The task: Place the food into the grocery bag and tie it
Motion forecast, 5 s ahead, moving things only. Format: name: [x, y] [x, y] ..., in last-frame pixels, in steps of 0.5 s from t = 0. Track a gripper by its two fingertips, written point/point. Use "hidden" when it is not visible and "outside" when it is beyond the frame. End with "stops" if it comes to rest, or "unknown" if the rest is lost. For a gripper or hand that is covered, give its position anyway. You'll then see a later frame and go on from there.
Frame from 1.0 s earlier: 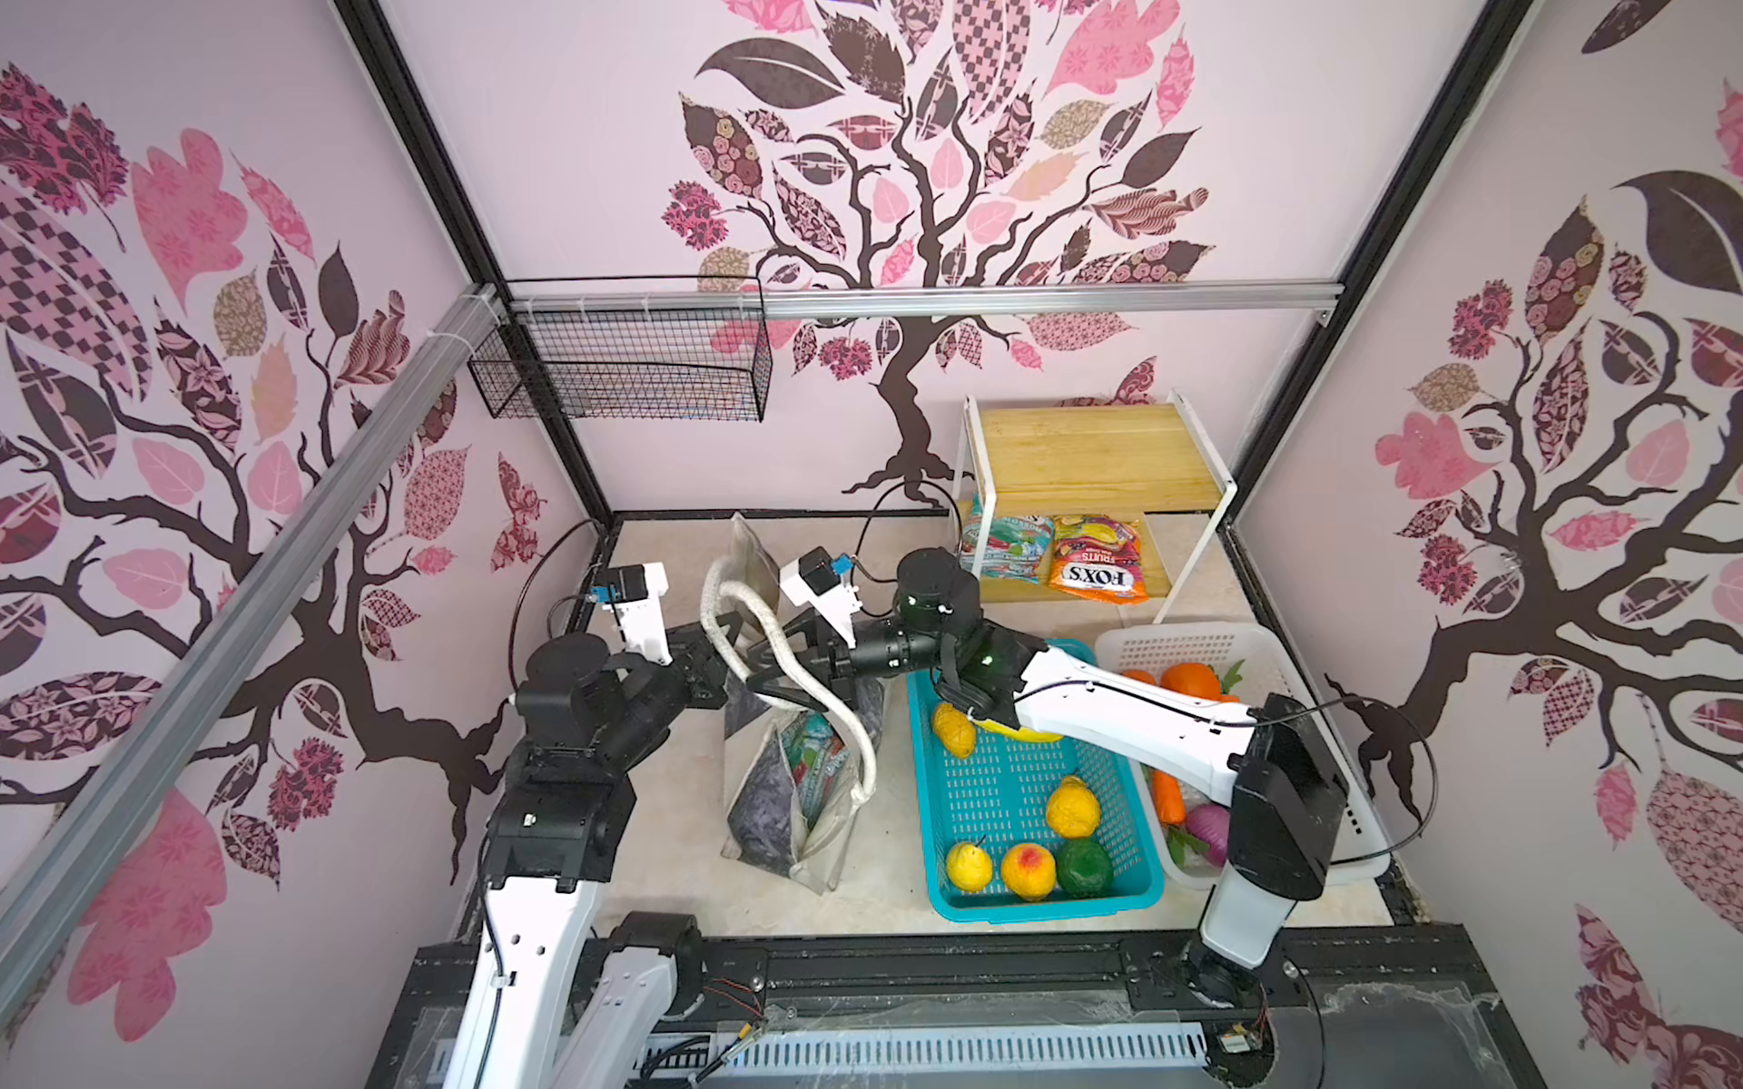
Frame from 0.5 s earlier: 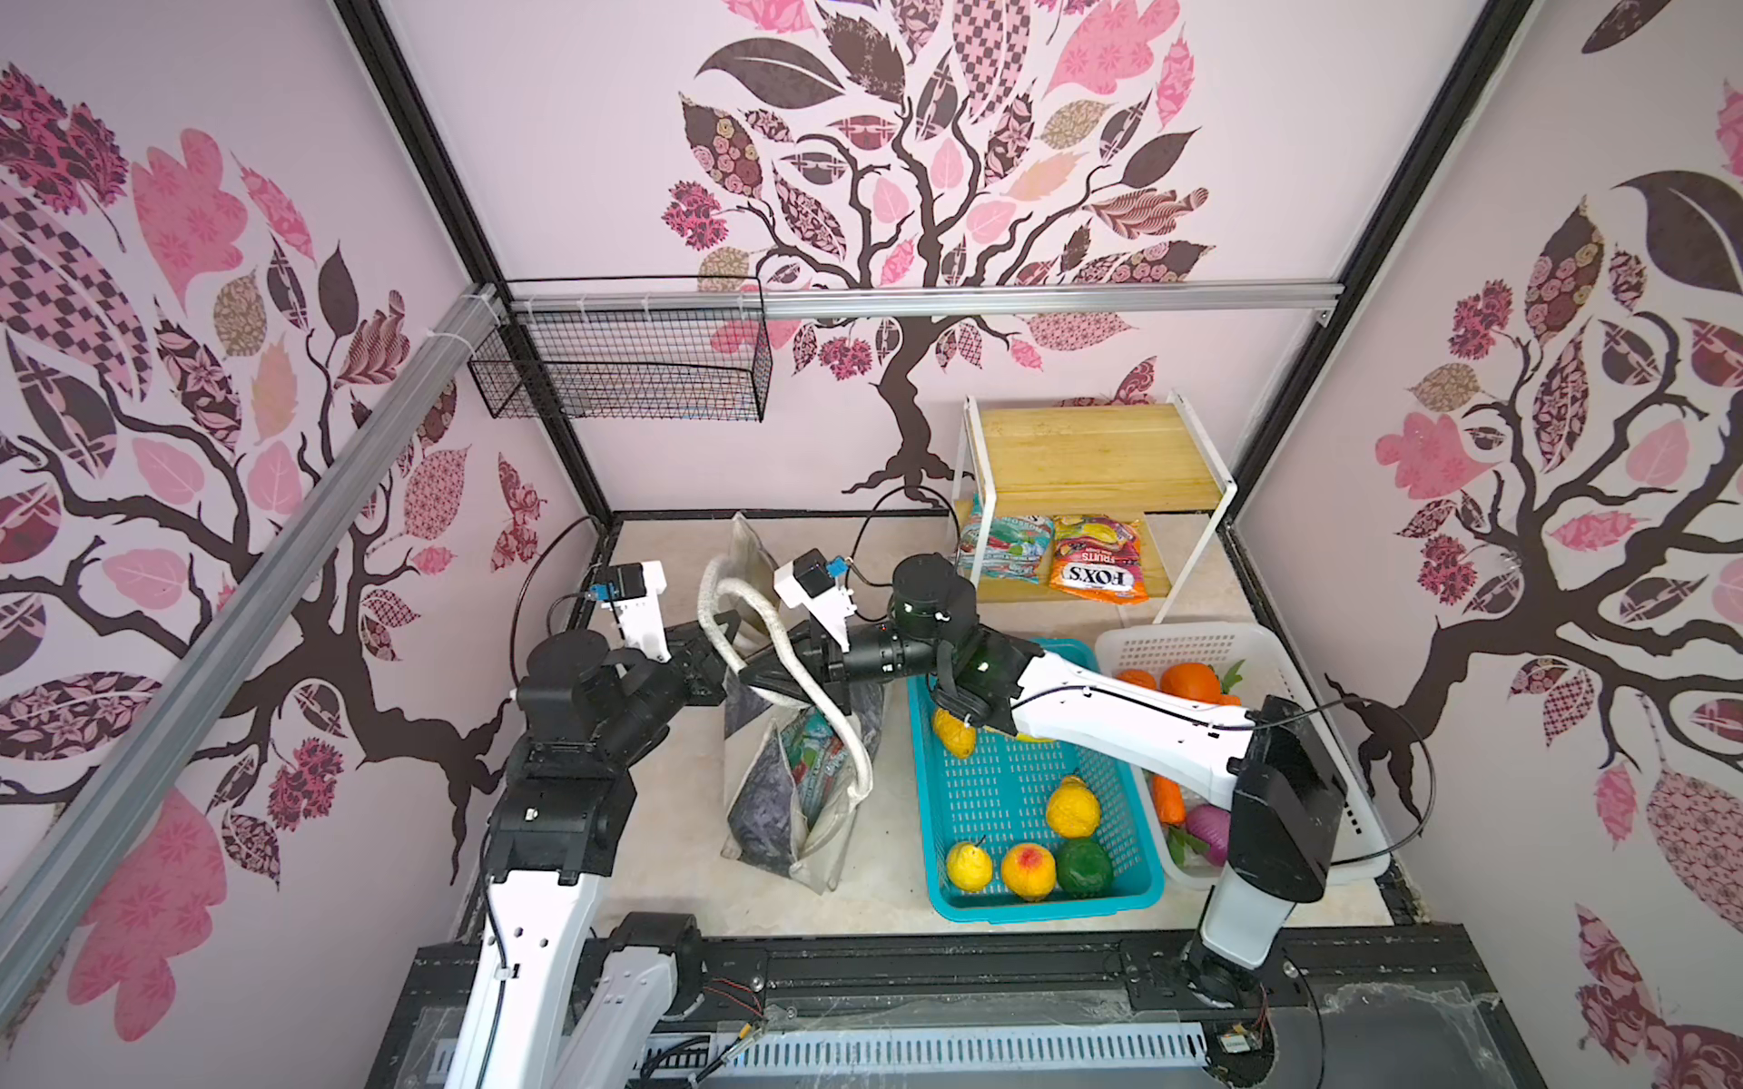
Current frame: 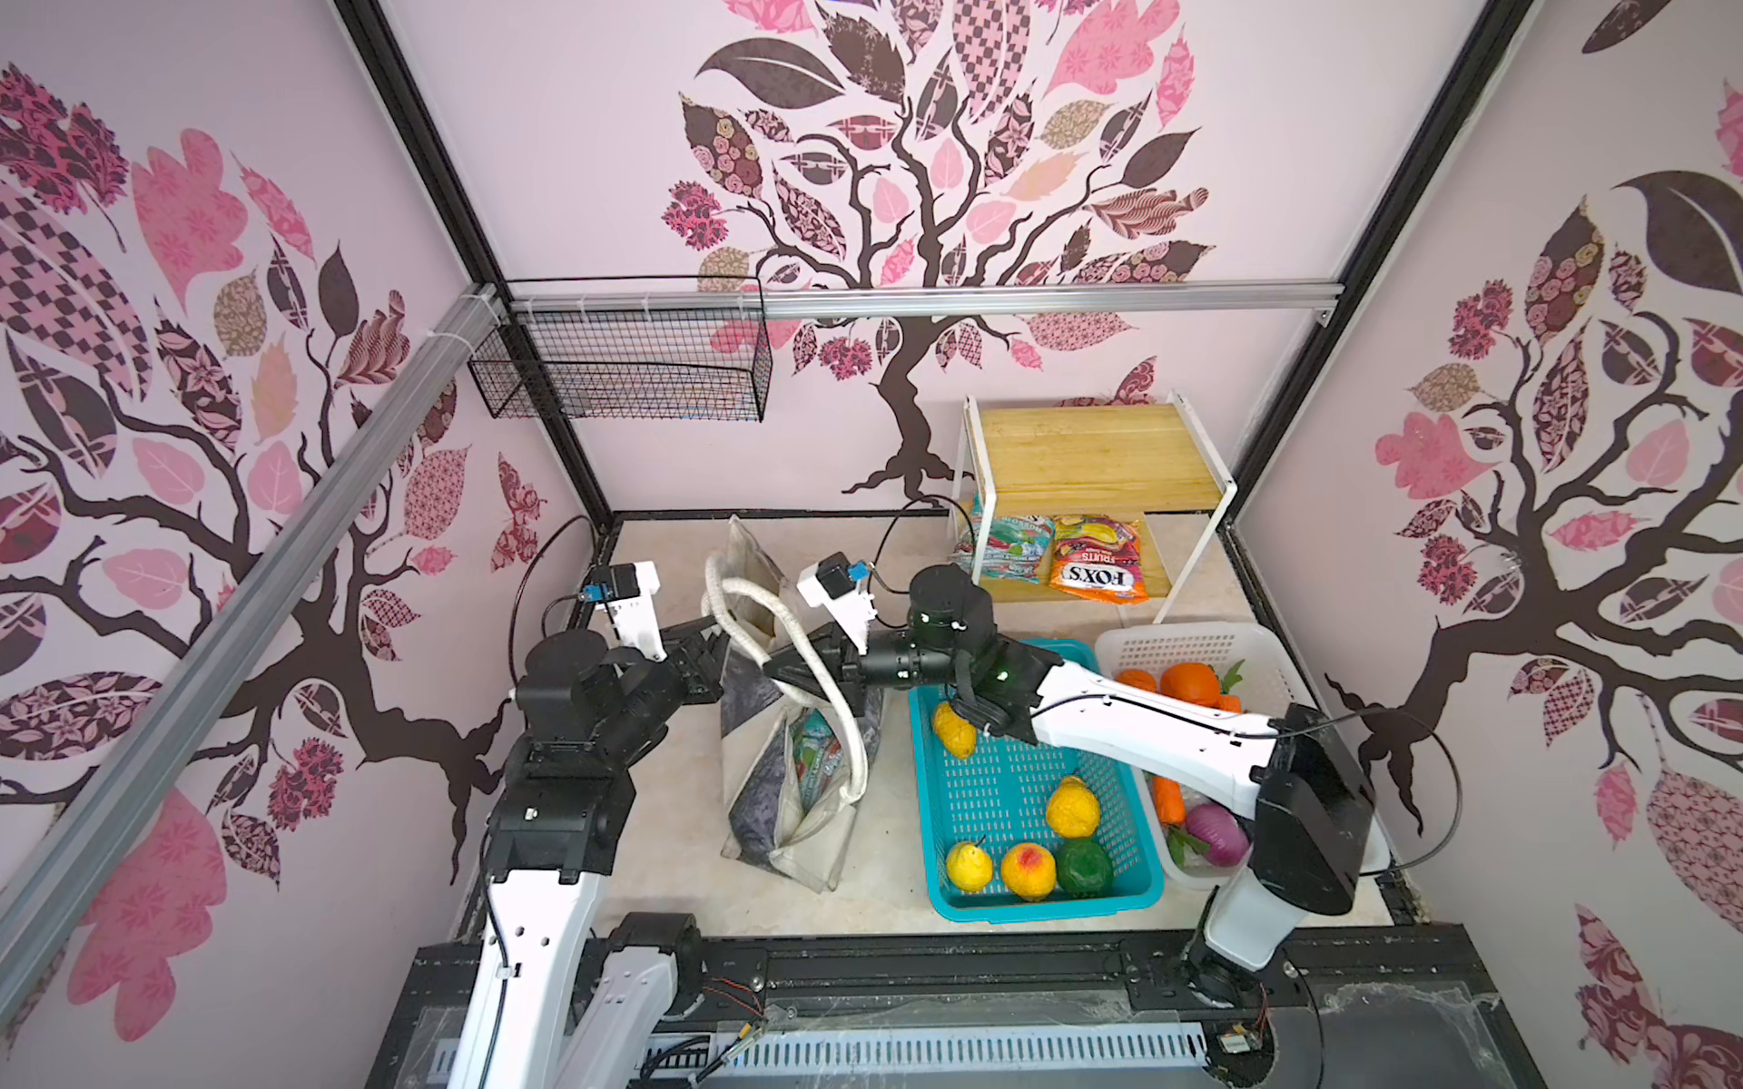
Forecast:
cream canvas tote bag: [793, 727] [790, 720] [778, 716] [772, 710] [751, 677] [730, 645] stops
robot's left gripper: [726, 617]/[728, 617] [693, 611]/[695, 610] [647, 581]/[649, 580] [645, 573]/[647, 571] [638, 548]/[640, 546] [575, 521]/[576, 519] [591, 532]/[593, 530] [587, 539]/[588, 537] [598, 574]/[601, 567] [559, 610]/[594, 547] [499, 632]/[558, 568]
robot's right gripper: [767, 665]/[768, 661] [835, 635]/[839, 631] [878, 644]/[882, 640] [903, 669]/[907, 666] [918, 648]/[922, 646] [861, 559]/[865, 557] [873, 605]/[877, 602] [873, 526]/[877, 523] [872, 562]/[876, 559] [860, 553]/[900, 526] [898, 583]/[955, 538]

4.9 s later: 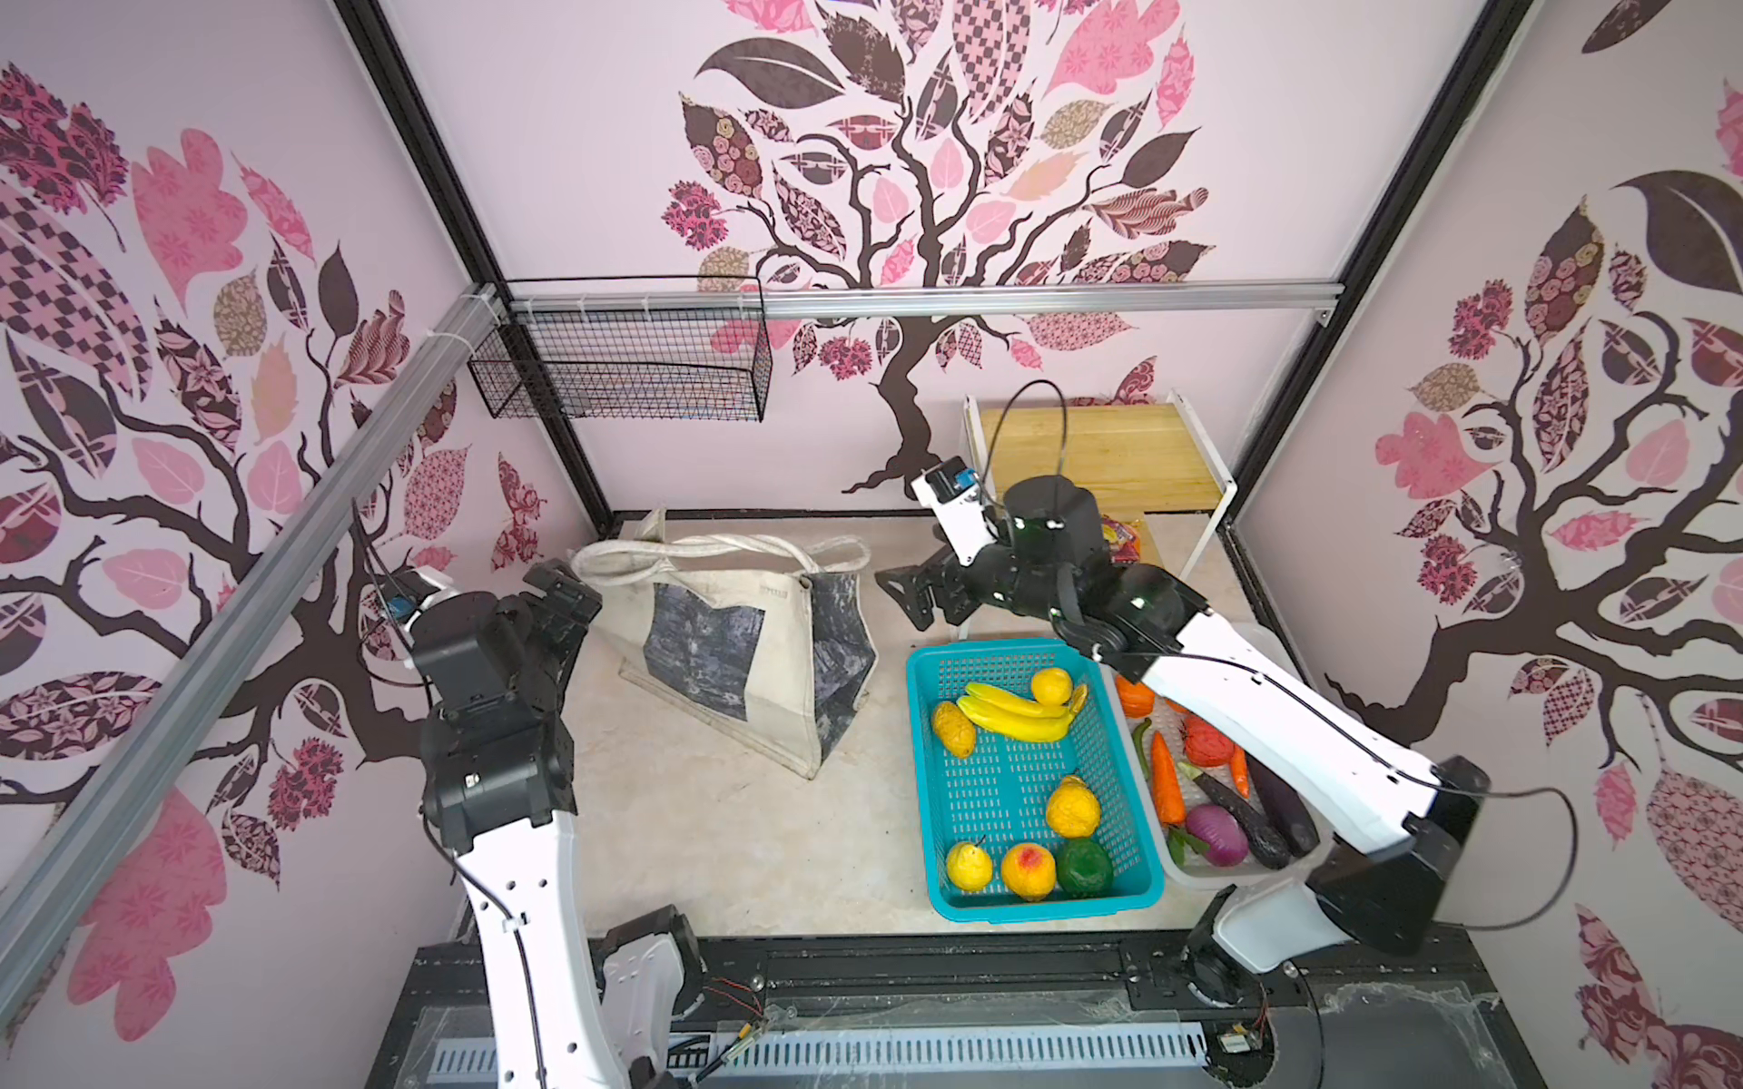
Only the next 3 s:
robot's left gripper: [504, 630]/[558, 565] [600, 640]/[669, 610] [655, 670]/[728, 649] [635, 672]/[707, 652] [625, 662]/[690, 641] [647, 643]/[710, 629] [655, 640]/[719, 629]
robot's right gripper: [880, 576]/[936, 531] [1017, 652]/[1081, 628] [1117, 641]/[1186, 653] [1141, 647]/[1212, 664] [1122, 637]/[1191, 649] stops

